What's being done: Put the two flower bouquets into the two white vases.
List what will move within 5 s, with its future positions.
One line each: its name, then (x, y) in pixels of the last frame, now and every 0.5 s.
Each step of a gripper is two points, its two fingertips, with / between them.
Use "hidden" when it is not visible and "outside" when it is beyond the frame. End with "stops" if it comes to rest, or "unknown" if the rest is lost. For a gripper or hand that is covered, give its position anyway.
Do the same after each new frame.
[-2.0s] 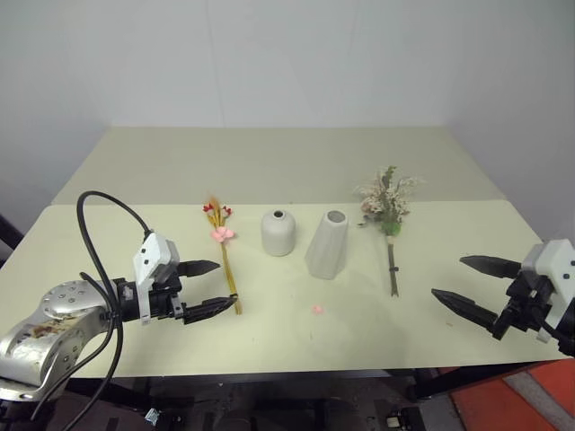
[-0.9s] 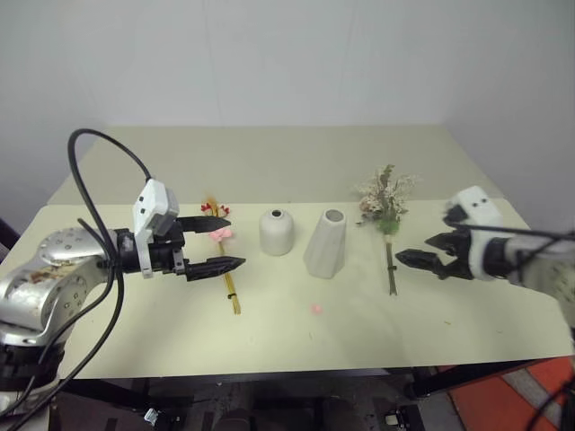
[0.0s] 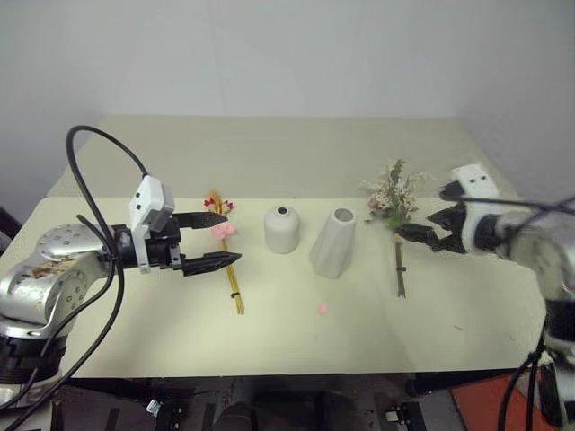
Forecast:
white and green bouquet with pink rose: (390, 214) (390, 214) (390, 214) (406, 177) (432, 115) (452, 59) (401, 62) (362, 67) stops
left gripper: (228, 218)/(242, 255) (229, 218)/(242, 254) (233, 214)/(246, 250) (235, 212)/(247, 249) (235, 213)/(246, 250) (238, 216)/(247, 251) (243, 215)/(250, 249) (246, 214)/(253, 247) (244, 205)/(251, 239) (243, 201)/(250, 235) (242, 200)/(250, 235)
right gripper: (427, 217)/(395, 230) (421, 223)/(391, 236) (412, 231)/(382, 241) (413, 204)/(391, 210) (418, 156)/(408, 159) (421, 96)/(414, 98) (374, 102)/(367, 104) (338, 109)/(331, 110) (339, 112)/(332, 114) stops

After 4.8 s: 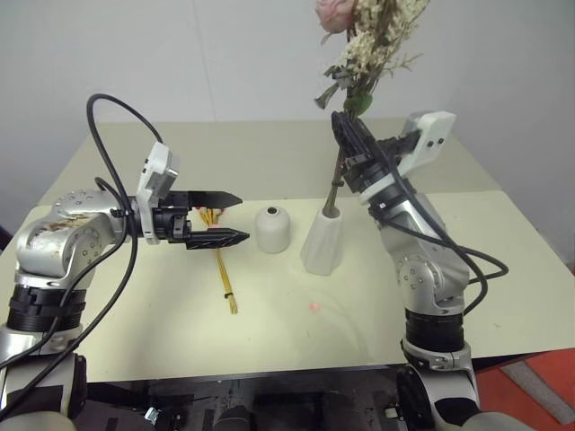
white and green bouquet with pink rose: (364, 68) (364, 72) (358, 83) (350, 97) (343, 106) (340, 110) (345, 111) (349, 111) (354, 110) stops
yellow wheat bouquet with pink and red flowers: (223, 245) (223, 245) (223, 245) (223, 245) (223, 245) (223, 245) (225, 245) (227, 245) (220, 177) (220, 47) (274, 77)
left gripper: (243, 200)/(250, 235) (241, 200)/(249, 235) (240, 202)/(248, 236) (238, 203)/(247, 237) (235, 199)/(244, 232) (230, 200)/(242, 229) (234, 226)/(242, 244) (239, 252)/(242, 259) (224, 205)/(226, 209) (230, 69)/(234, 73) (279, 114)/(282, 118)
right gripper: (340, 111)/(332, 113) (340, 119)/(332, 121) (337, 137)/(329, 139) (332, 154)/(322, 155) (345, 167)/(321, 173) (365, 189)/(332, 206) (373, 211)/(354, 243) (382, 233)/(376, 281) (382, 231)/(377, 277) (384, 220)/(370, 261) (393, 223)/(374, 264)

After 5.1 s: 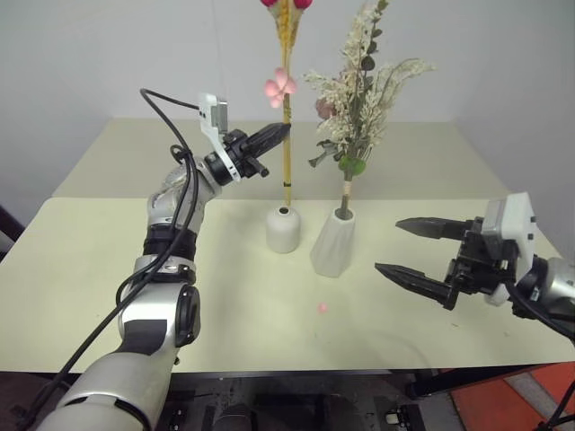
yellow wheat bouquet with pink and red flowers: (285, 83) (294, 87) (296, 93) (293, 99) (294, 98) (297, 96) (299, 96) (300, 100) (300, 110) (301, 118) (301, 118)
left gripper: (288, 123)/(291, 127) (293, 127)/(296, 130) (292, 133)/(295, 136) (289, 137)/(292, 141) (291, 136)/(293, 140) (293, 134)/(296, 138) (295, 135)/(298, 138) (295, 138)/(298, 142) (294, 150)/(296, 154) (294, 157)/(296, 160) (295, 157)/(298, 160)

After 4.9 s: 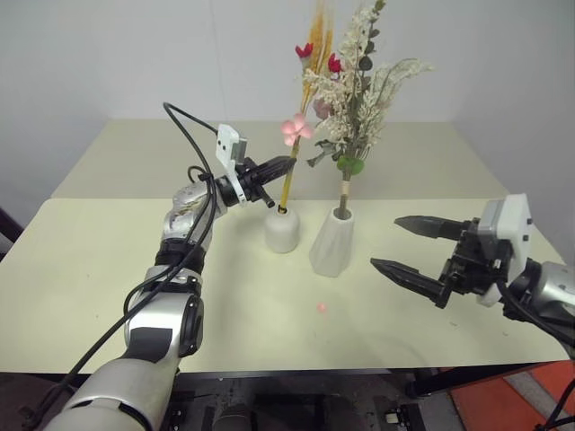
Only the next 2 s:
yellow wheat bouquet with pink and red flowers: (301, 118) (304, 119) (306, 121) (305, 126) (301, 135)
left gripper: (295, 157)/(297, 160) (296, 157)/(298, 161) (298, 159)/(300, 163) (296, 165)/(299, 168) (264, 174)/(275, 189)

